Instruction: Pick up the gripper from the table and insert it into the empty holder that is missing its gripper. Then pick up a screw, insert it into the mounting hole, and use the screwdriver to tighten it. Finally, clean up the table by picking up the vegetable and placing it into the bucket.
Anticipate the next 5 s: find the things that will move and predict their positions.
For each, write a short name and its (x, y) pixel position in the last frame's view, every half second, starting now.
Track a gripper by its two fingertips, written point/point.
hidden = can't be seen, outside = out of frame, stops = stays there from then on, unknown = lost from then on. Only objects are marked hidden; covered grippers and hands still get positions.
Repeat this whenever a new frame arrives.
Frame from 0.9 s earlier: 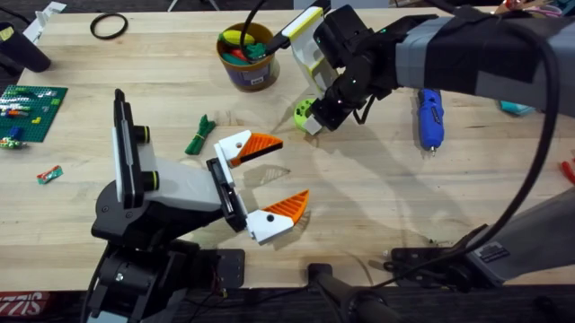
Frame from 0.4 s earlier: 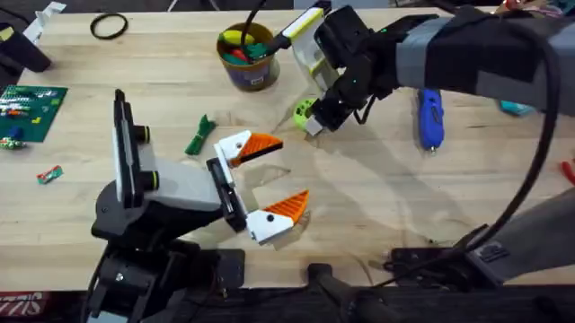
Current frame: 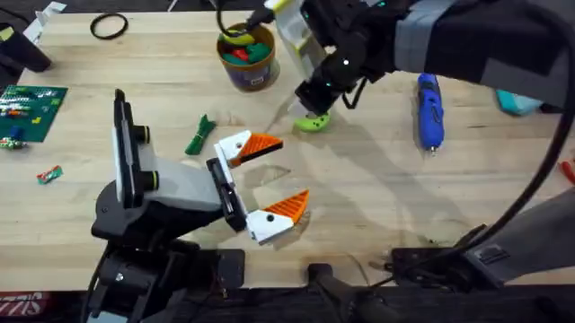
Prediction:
lime green round screw holder: (312, 117) (313, 117) (313, 117) (314, 115) (314, 112) (316, 110) (318, 111) (319, 111) (323, 111) stops
right gripper: (305, 116)/(321, 98) (299, 117)/(311, 104) (298, 118)/(310, 106) (298, 119)/(310, 107) (299, 118)/(310, 107) (289, 128)/(320, 100) (292, 128)/(320, 101) (295, 129)/(321, 102) (296, 127)/(323, 100) stops

